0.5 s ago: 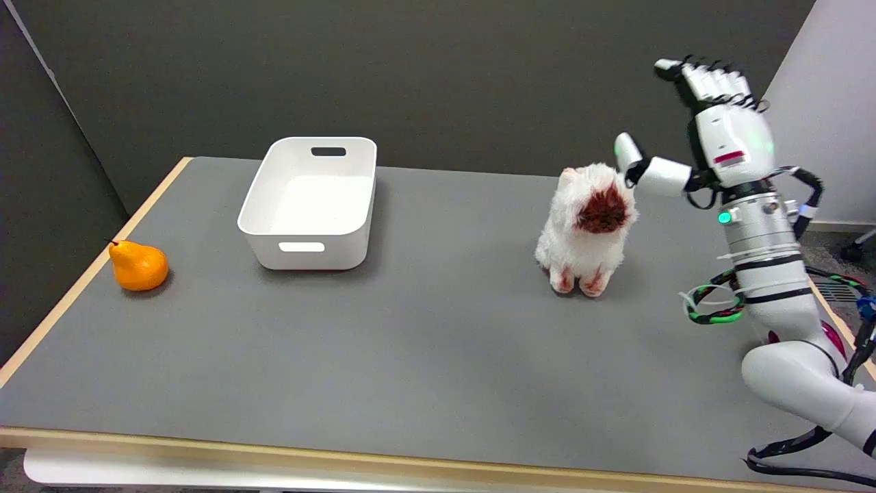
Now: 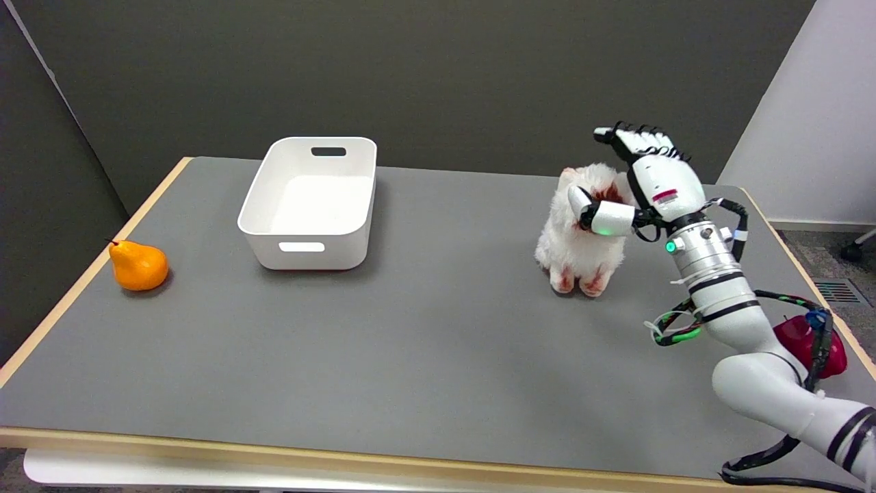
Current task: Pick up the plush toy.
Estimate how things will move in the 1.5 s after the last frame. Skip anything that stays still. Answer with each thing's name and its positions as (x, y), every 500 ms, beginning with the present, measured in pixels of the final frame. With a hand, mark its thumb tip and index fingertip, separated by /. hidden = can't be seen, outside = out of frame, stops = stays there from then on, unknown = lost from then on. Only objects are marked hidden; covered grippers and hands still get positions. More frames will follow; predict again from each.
white robot hand: (574, 190)/(597, 133) (562, 196)/(582, 155) (549, 205)/(568, 176) (546, 210)/(568, 182)

